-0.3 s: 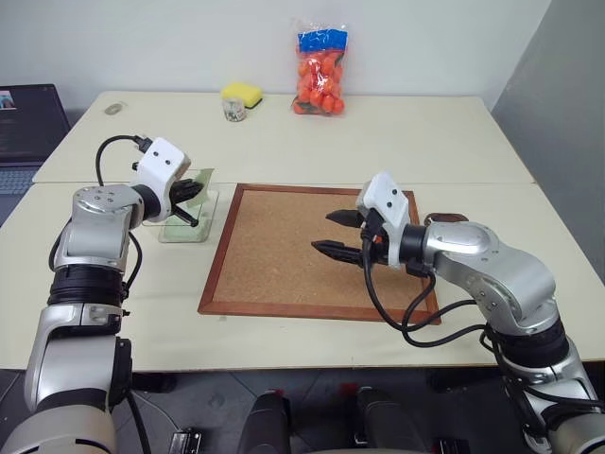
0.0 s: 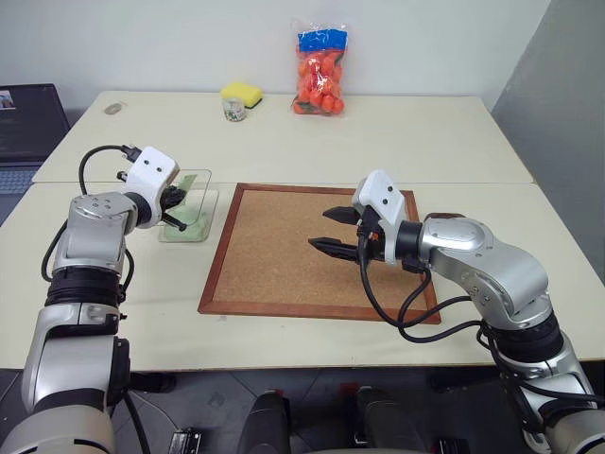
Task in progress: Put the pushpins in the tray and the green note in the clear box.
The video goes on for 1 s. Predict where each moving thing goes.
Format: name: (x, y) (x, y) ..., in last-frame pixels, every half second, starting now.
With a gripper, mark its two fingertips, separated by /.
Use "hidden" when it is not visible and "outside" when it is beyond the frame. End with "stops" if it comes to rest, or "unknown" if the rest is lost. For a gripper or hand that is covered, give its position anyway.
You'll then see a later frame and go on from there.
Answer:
left gripper: (186, 194)/(183, 192) (188, 195)/(145, 177) (181, 181)/(119, 152)

